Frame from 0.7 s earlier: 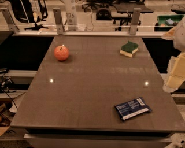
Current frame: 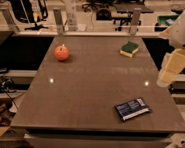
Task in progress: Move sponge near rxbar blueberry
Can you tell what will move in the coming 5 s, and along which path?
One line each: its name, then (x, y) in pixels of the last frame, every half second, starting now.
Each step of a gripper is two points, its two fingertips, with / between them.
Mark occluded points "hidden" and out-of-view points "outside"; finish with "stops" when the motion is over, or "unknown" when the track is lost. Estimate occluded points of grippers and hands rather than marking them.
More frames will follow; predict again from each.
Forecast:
robot gripper with yellow fingers: (161, 84)/(160, 35) (150, 74)/(153, 32) (142, 65)/(149, 28) (137, 57)/(147, 26) (133, 56)/(147, 29) (130, 56)/(144, 32) (128, 55)/(142, 34) (127, 56)/(140, 35) (126, 56)/(135, 40) (126, 56)/(129, 45) (127, 55)/(128, 44)

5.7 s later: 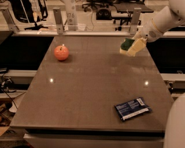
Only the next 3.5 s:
green and yellow sponge: (128, 47) (128, 50) (130, 57) (131, 66) (133, 75) (134, 84) (134, 88) (135, 89)
robot gripper with yellow fingers: (129, 54)/(125, 43) (131, 59)/(125, 46) (133, 67)/(127, 52) (134, 78)/(128, 59) (135, 88)/(129, 67) (136, 99)/(129, 76) (137, 103)/(130, 79) (137, 104)/(130, 80)

